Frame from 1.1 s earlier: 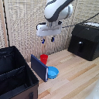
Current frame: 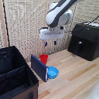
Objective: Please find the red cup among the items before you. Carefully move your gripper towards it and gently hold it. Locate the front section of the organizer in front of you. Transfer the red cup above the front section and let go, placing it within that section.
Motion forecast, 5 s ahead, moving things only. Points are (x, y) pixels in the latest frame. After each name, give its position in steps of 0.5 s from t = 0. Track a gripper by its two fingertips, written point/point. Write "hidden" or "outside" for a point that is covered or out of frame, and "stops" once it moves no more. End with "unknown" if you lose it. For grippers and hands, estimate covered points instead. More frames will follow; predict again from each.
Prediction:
red cup: (44, 60) (44, 60) (44, 60) (44, 60) (44, 59) (44, 59) (43, 54) (42, 47) (39, 39) (36, 32) (28, 33)
gripper: (55, 44)/(47, 45) (52, 49)/(44, 50) (52, 55)/(45, 56) (53, 60)/(45, 61) (51, 60)/(46, 61) (49, 60)/(47, 60) (47, 56)/(47, 56) (48, 47)/(48, 47) (45, 40)/(45, 40) (40, 34)/(40, 34) (34, 33)/(34, 33)

